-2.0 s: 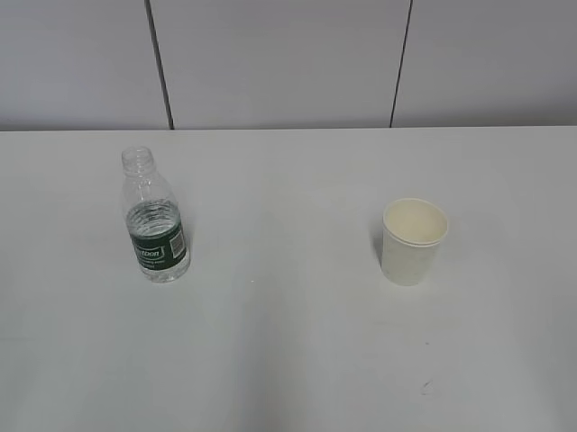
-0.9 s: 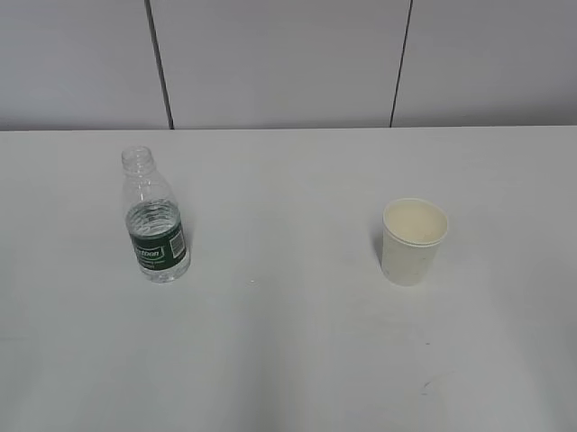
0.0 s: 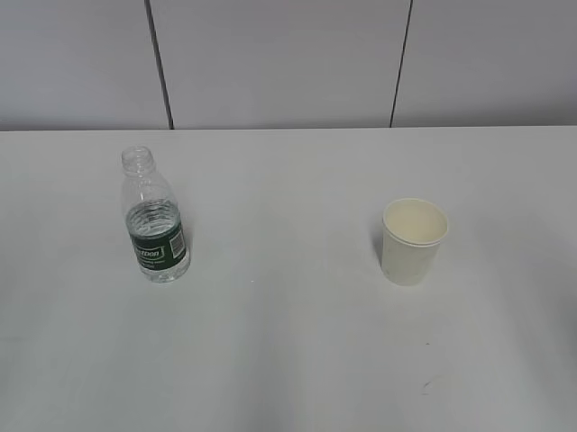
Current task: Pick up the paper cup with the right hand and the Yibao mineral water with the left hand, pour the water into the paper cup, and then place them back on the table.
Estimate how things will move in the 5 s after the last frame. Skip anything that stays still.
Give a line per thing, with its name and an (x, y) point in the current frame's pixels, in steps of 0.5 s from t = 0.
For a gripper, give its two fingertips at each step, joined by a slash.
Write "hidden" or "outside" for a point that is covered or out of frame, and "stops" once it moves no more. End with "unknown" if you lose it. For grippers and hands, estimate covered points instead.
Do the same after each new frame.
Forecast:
robot's left gripper: outside outside outside (4, 163)/(26, 166) (50, 179)/(70, 185) (68, 188)/(87, 194) stops
robot's right gripper: outside outside outside outside outside (499, 210)/(553, 198) (463, 287)/(508, 275) (459, 295)/(504, 282) (451, 279)/(497, 267) (430, 275)/(475, 263) (404, 261)/(444, 247)

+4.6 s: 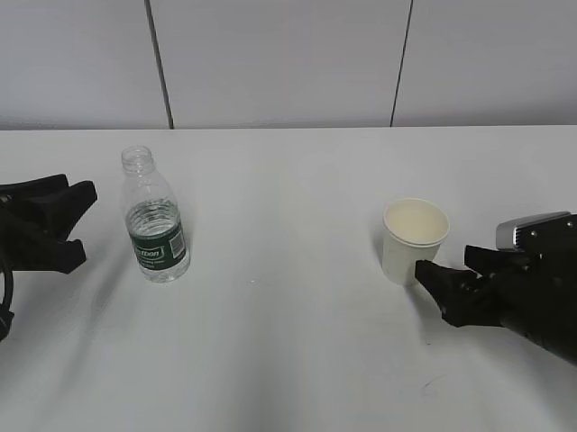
clear water bottle with green label: (155, 218) (155, 218) (155, 218) (155, 218) (155, 218) (155, 218) (155, 218) (155, 218) (153, 216) (153, 212) (156, 195)
white paper cup: (412, 242) (409, 238) (406, 234) (405, 232) (404, 231) (404, 231) (404, 231) (404, 231) (404, 231) (392, 238) (363, 242)
robot's left gripper: (67, 187)/(86, 193) (67, 187)/(86, 193) (67, 187)/(86, 193) (67, 187)/(86, 193) (81, 203)/(98, 209) (65, 199)/(107, 212) (89, 217)/(131, 231) (138, 230)/(175, 244) (155, 225)/(185, 237) (160, 228)/(181, 236) (166, 197)/(186, 208)
robot's right gripper: (425, 271)/(469, 259) (399, 260)/(438, 246) (384, 251)/(421, 236) (382, 250)/(418, 234) (386, 248)/(414, 236) (386, 248)/(414, 236) (386, 248)/(414, 235) (386, 248)/(414, 235) (386, 248)/(414, 235) (378, 254)/(405, 239) (354, 259)/(377, 239)

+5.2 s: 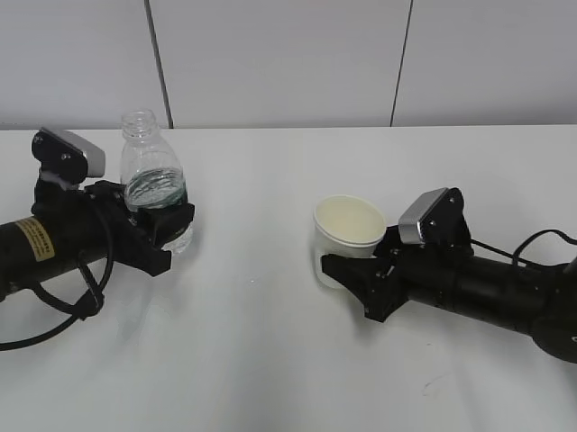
clear water bottle with green label: (157, 185) (158, 174) (164, 159) (170, 146) (171, 149) (167, 148) (163, 145) (160, 141) (158, 138) (161, 139) (162, 140)
white paper cup: (347, 242) (296, 241) (273, 228) (263, 213) (256, 201) (254, 202) (254, 203) (249, 205) (243, 206) stops
robot's left gripper: (167, 198)/(187, 211) (164, 188)/(182, 206) (159, 169)/(175, 191) (159, 149)/(173, 173) (159, 146)/(168, 171) (153, 141)/(159, 168) (152, 137)/(156, 164) (149, 131)/(150, 158) (146, 127)/(146, 154) (151, 123)/(149, 150) (147, 119)/(143, 145)
robot's right gripper: (330, 262)/(352, 240) (277, 263)/(297, 239) (261, 253)/(280, 230) (253, 228)/(273, 206) (249, 216)/(269, 194) (247, 223)/(267, 200) (247, 224)/(266, 201) (243, 227)/(262, 203) (236, 228)/(255, 204) stops

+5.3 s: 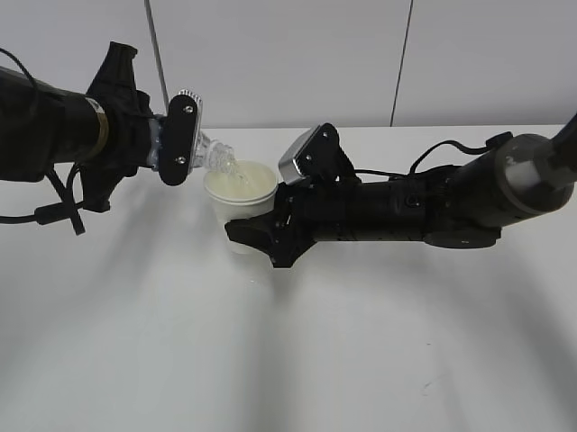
clear water bottle with green label: (161, 140) (160, 140) (160, 140) (160, 140) (159, 136) (157, 124) (152, 116) (142, 116) (132, 117) (135, 136) (144, 136)
white paper cup: (243, 207) (243, 208) (243, 209) (243, 209) (243, 209) (243, 208) (246, 205) (251, 200) (256, 195) (259, 188) (263, 182)
robot's left gripper: (145, 116)/(141, 143) (144, 115)/(139, 141) (143, 114)/(139, 140) (144, 112)/(139, 138) (142, 111)/(139, 137) (139, 111)/(141, 137) (130, 120)/(145, 143) (135, 129)/(156, 146) (123, 134)/(144, 144) (123, 157)/(141, 167) (150, 146)/(166, 153)
robot's right gripper: (236, 229)/(255, 204) (236, 229)/(255, 204) (237, 230)/(256, 205) (237, 230)/(256, 205) (237, 230)/(256, 205) (237, 229)/(256, 205) (237, 226)/(257, 203) (238, 222)/(258, 200) (247, 215)/(267, 193) (249, 207)/(271, 188) (251, 200)/(274, 183)

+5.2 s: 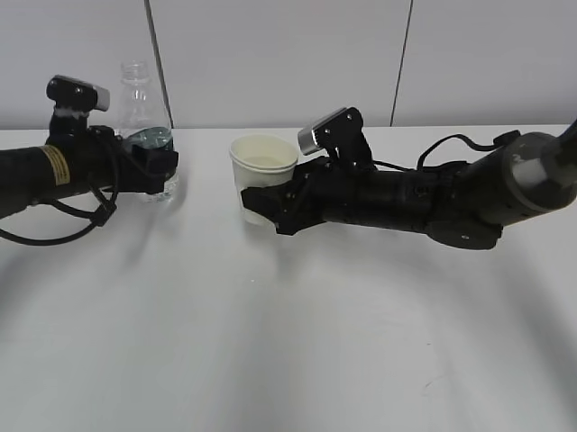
clear water bottle with green label: (148, 134) (153, 156) (154, 160) stops
white paper cup: (264, 180) (268, 173) (274, 171) (285, 169) (315, 166) (368, 164) (398, 168) (403, 178) stops
robot's left gripper: (157, 152)/(173, 159) (163, 167)/(178, 173) (162, 173)/(178, 180) (162, 173)/(178, 180) (162, 173)/(177, 180) (162, 173)/(177, 180) (162, 173)/(177, 180) (162, 173)/(177, 180) (164, 174)/(179, 181) (165, 174)/(182, 181) (161, 175)/(185, 185)
robot's right gripper: (252, 196)/(275, 180) (254, 190)/(278, 175) (260, 186)/(285, 173) (269, 188)/(294, 176) (302, 172)/(329, 162) (368, 175)/(395, 169) (382, 187)/(410, 181) (387, 189)/(415, 185) stops

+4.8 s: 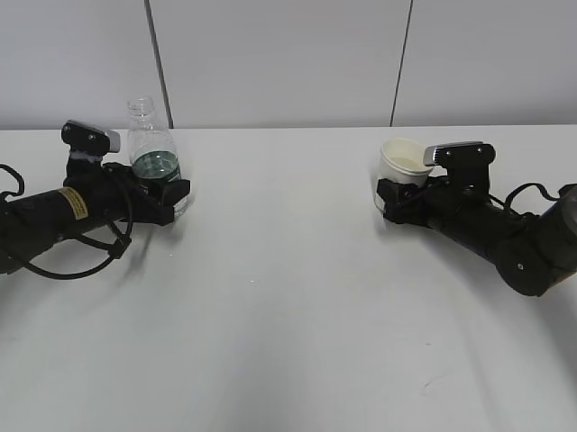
robot's left gripper: (163, 176)/(184, 186) (156, 167)/(184, 178) (155, 165)/(183, 175) (155, 165)/(183, 175) (155, 165)/(183, 175) (151, 162)/(182, 172) (141, 123)/(174, 135) (116, 72)/(154, 84) (67, 61)/(111, 67) (23, 24)/(77, 25) outside/(54, 66)
robot's right gripper: (386, 188)/(415, 184) (384, 189)/(413, 184) (378, 189)/(414, 183) (380, 199)/(417, 192) (390, 196)/(428, 189) (426, 175)/(469, 167) (437, 147)/(483, 138) (445, 126)/(493, 117) (442, 78)/(489, 72) (438, 48)/(490, 42) (471, 93)/(528, 89)

